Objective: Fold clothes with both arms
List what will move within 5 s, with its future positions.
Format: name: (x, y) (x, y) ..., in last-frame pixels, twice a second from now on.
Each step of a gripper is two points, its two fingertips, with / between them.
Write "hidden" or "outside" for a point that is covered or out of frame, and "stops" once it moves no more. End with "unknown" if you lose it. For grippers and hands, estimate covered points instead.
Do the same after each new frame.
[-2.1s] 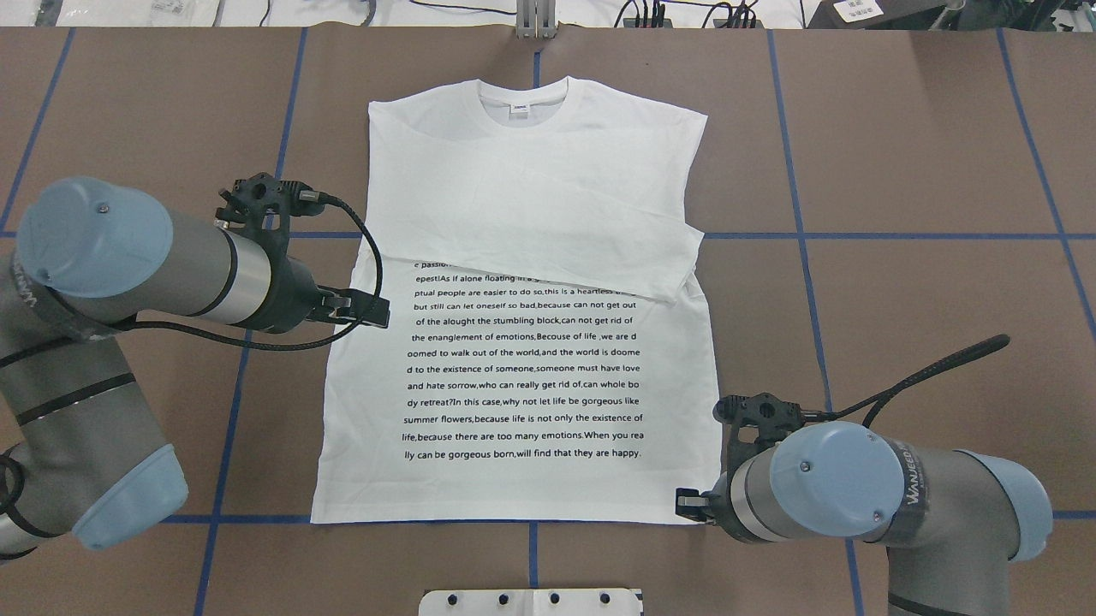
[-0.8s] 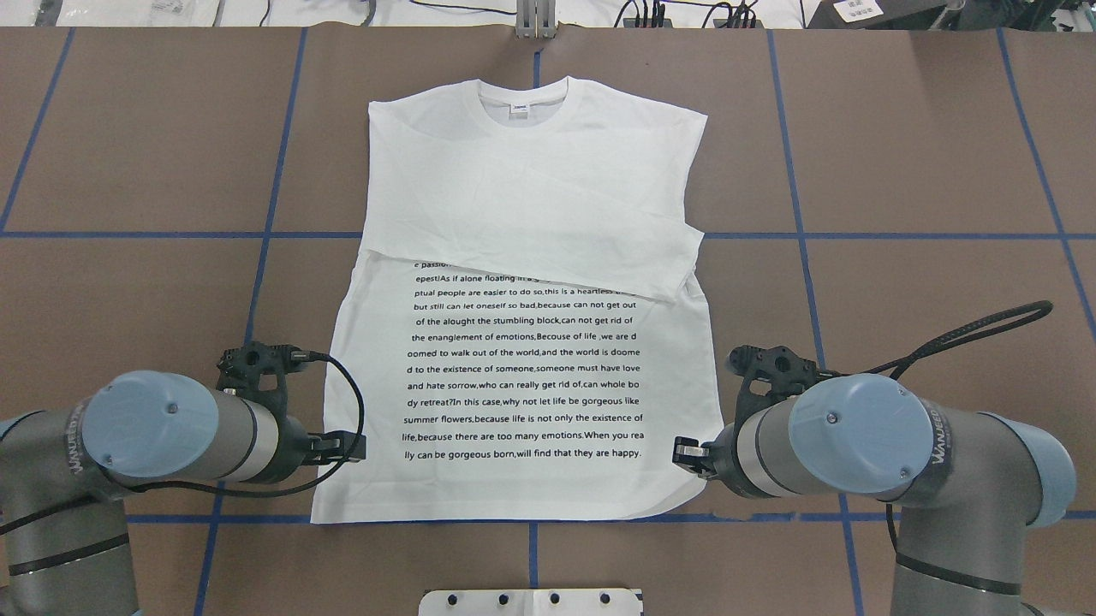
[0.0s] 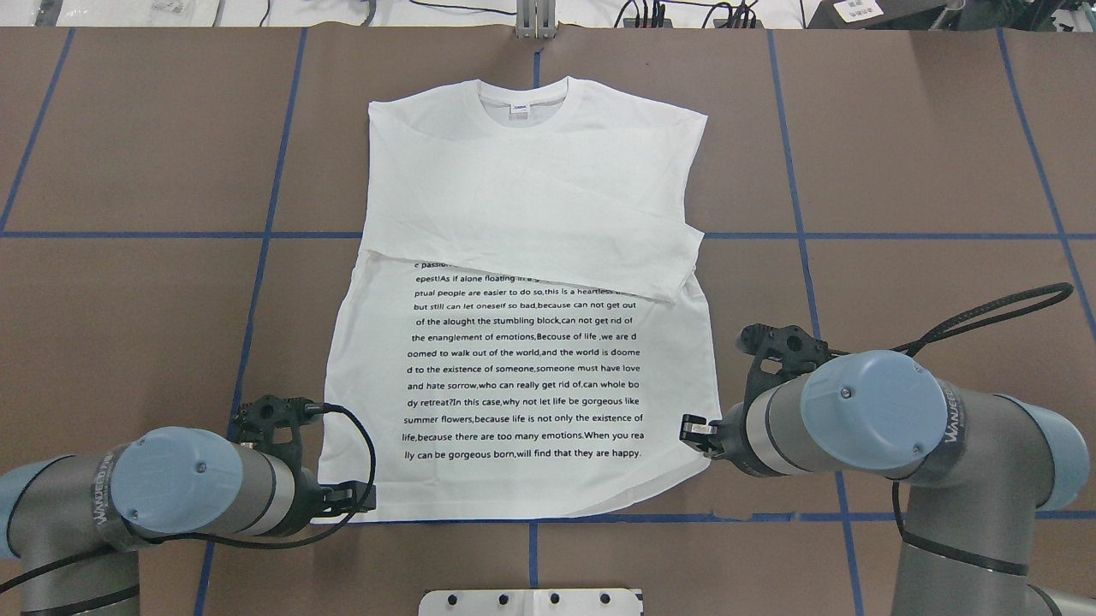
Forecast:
robot's left gripper: (297, 512)/(364, 504) (292, 500)/(359, 492) (292, 497)/(357, 489) (298, 499)/(354, 493) (305, 500)/(351, 495) (319, 499)/(350, 496) (322, 500)/(349, 497) (331, 499)/(345, 498) (353, 498)/(355, 498) (345, 496)/(347, 496) (340, 490)/(343, 490)
robot's right gripper: (709, 449)/(711, 450) (710, 446)/(712, 447) (712, 443)/(714, 443) (712, 441)/(714, 442) (713, 440)/(715, 440) (713, 440)/(715, 440) (713, 440)/(715, 440) (714, 438)/(716, 439) (716, 432)/(718, 433) (720, 427)/(722, 427) (733, 412)/(735, 413)

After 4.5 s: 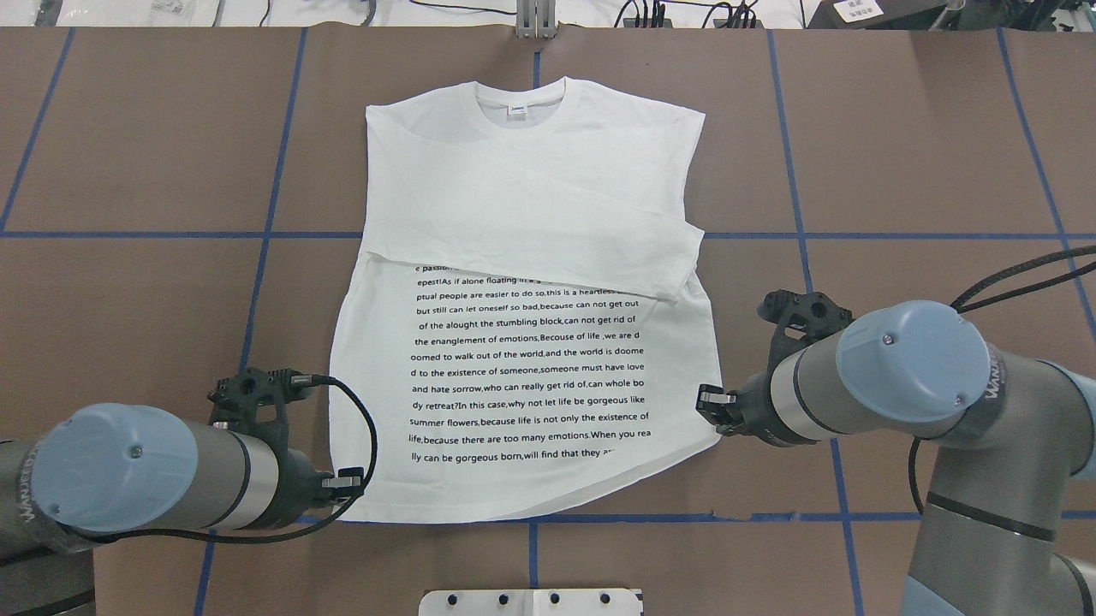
white printed T-shirt: (524, 303) (523, 311) (523, 322) (536, 367) (540, 403) (539, 389) (528, 323) (522, 303) (521, 294) (521, 288) (522, 285)
robot's left gripper: (344, 495)/(347, 495) (340, 490)/(343, 490) (347, 512)/(349, 512) (346, 552)/(348, 552) outside (340, 504)/(343, 504) (307, 340)/(309, 340) (313, 281)/(315, 280) (313, 240)/(315, 239) (319, 219)/(321, 219) (331, 195)/(333, 195)
robot's right gripper: (721, 426)/(723, 427) (733, 412)/(736, 412) (737, 430)/(739, 431) (773, 517)/(775, 518) (800, 568)/(803, 569) (762, 427)/(764, 428) (742, 276)/(744, 277) (724, 198)/(726, 199) (720, 174)/(722, 175) (713, 163)/(714, 164) (701, 152)/(703, 153)

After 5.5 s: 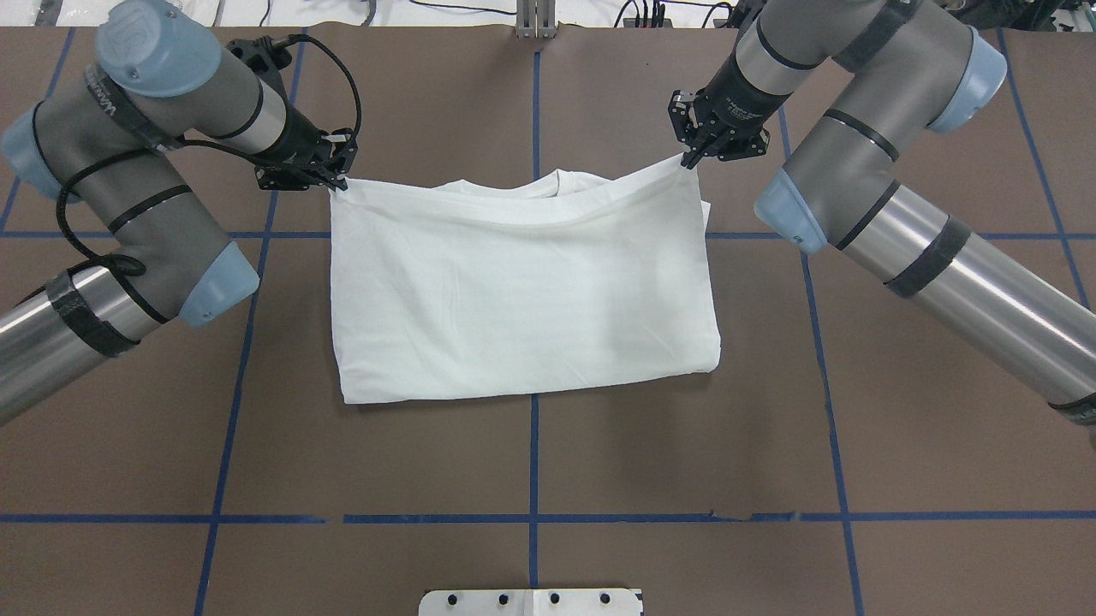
white printed T-shirt: (524, 282) (524, 288) (524, 289) (524, 289) (524, 289) (524, 289) (524, 289) (540, 296) (563, 305) (603, 348) (661, 427)
robot's left gripper: (340, 186)/(342, 185) (334, 187)/(353, 180) (318, 185)/(378, 161) stops
robot's right gripper: (683, 165)/(685, 166) (668, 173)/(683, 179) (642, 183)/(699, 203) (663, 275)/(726, 294) (672, 298)/(733, 314) (667, 324)/(728, 338) (673, 346)/(722, 356) (690, 352)/(702, 354) (739, 363)/(740, 363) (806, 418)/(807, 418) (811, 582)/(813, 582)

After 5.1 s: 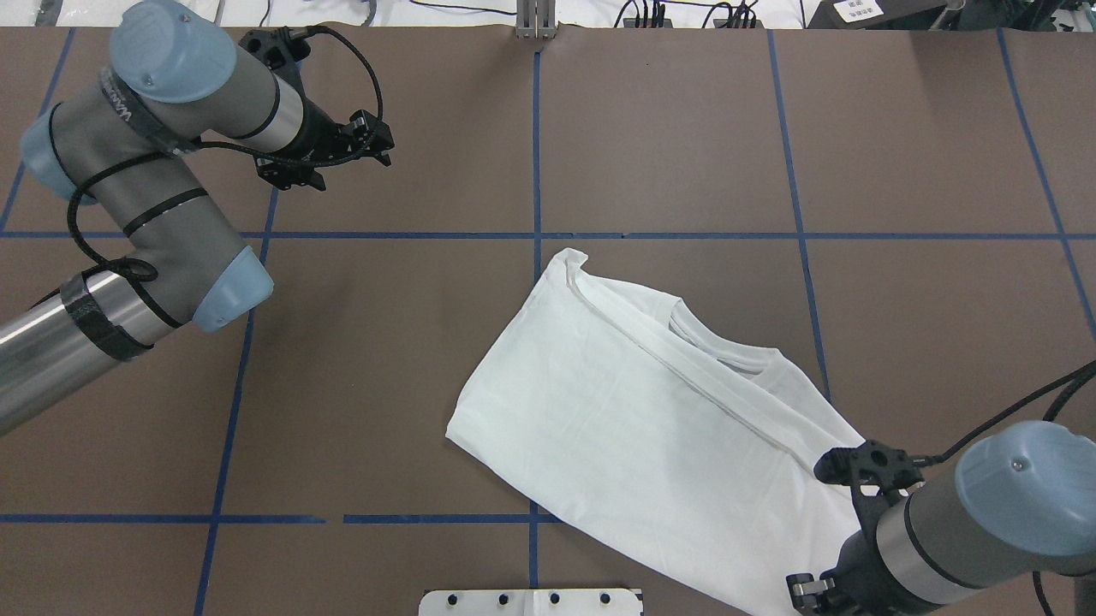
white printed T-shirt: (670, 440) (671, 446) (673, 452) (673, 453) (673, 453) (673, 453) (673, 453) (673, 453) (673, 453) (650, 431) (609, 381)
robot's left gripper: (325, 183)/(385, 160) (338, 193)/(397, 173) (367, 214)/(426, 196) (411, 278)/(472, 253) (449, 388)/(510, 354) (451, 431)/(508, 401) (448, 443)/(503, 416) (463, 439)/(497, 423) (485, 429)/(487, 428) (469, 375)/(471, 374) (427, 287)/(429, 286)
robot's right gripper: (809, 605)/(811, 605) outside (686, 435)/(754, 445) (699, 321)/(769, 339) (698, 292)/(768, 311) (693, 288)/(763, 306) (694, 286)/(764, 305) (697, 283)/(767, 302) (698, 281)/(768, 300) (705, 272)/(775, 292) (711, 261)/(781, 282)

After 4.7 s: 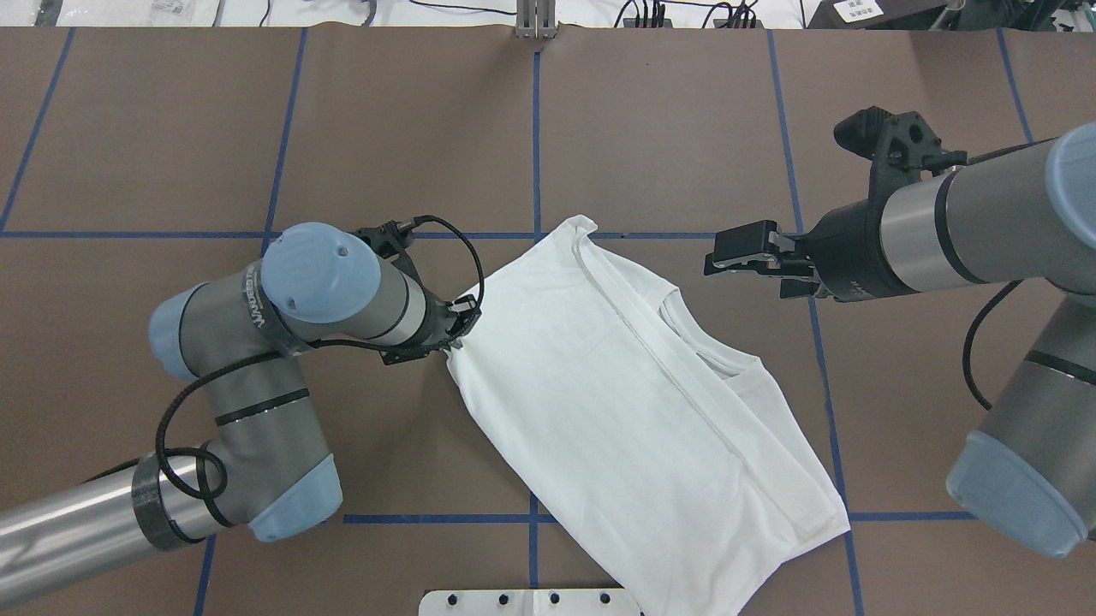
white printed T-shirt: (641, 421) (594, 362) (564, 318) (548, 288) stops
robot's left gripper: (455, 346)/(458, 345) (422, 260)/(423, 259) (436, 188)/(438, 187) (447, 143)/(449, 143) (441, 135)/(464, 127) (403, 97)/(456, 79) (366, 93)/(422, 76) (352, 131)/(415, 113) (359, 201)/(422, 186) (344, 233)/(406, 221) (333, 241)/(394, 229)
robot's right gripper: (708, 268)/(777, 288) (712, 259)/(781, 280) (710, 257)/(779, 278) (709, 257)/(778, 278) (711, 251)/(780, 273) (710, 244)/(778, 265) (674, 234)/(746, 248) (637, 237)/(708, 240) (595, 262)/(661, 261) (581, 311)/(645, 307) (586, 331)/(648, 326)

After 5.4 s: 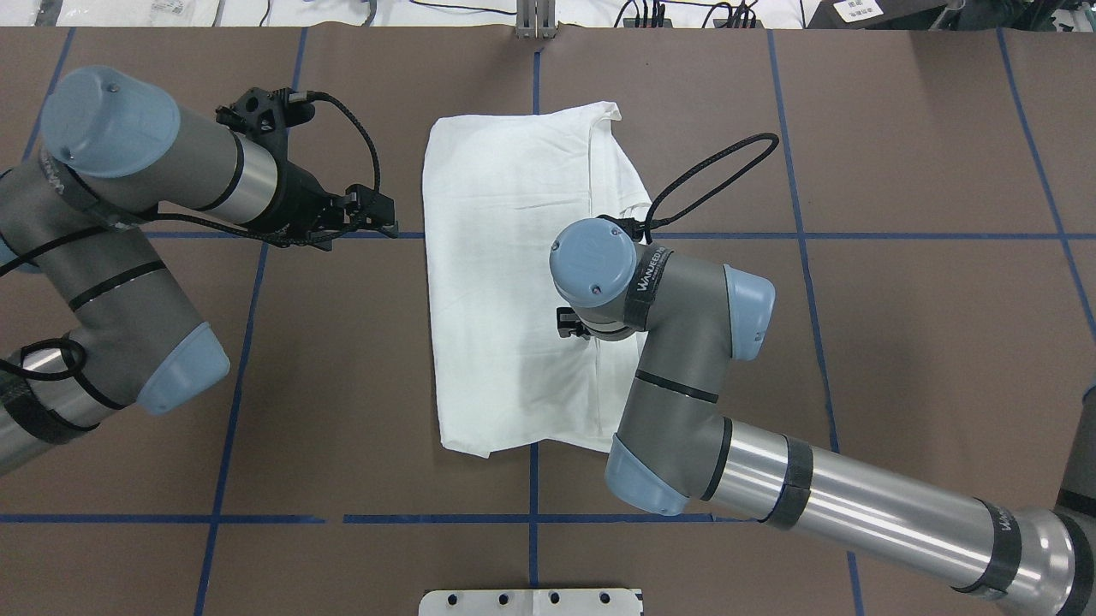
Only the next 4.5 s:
robot's left gripper: (334, 242)/(395, 231) (335, 242)/(396, 231) (337, 242)/(398, 231) (341, 242)/(400, 230) (344, 241)/(402, 230) (345, 243)/(404, 232) (355, 252)/(413, 239) (399, 332)/(457, 308) (418, 409)/(476, 376) (424, 452)/(481, 419)
robot's right gripper: (591, 334)/(652, 328) (600, 337)/(661, 331) (602, 338)/(664, 332) (613, 339)/(675, 332) (632, 331)/(695, 323) (688, 327)/(752, 314) (686, 320)/(753, 308) (670, 319)/(741, 310) (657, 314)/(730, 309) (659, 311)/(731, 307)

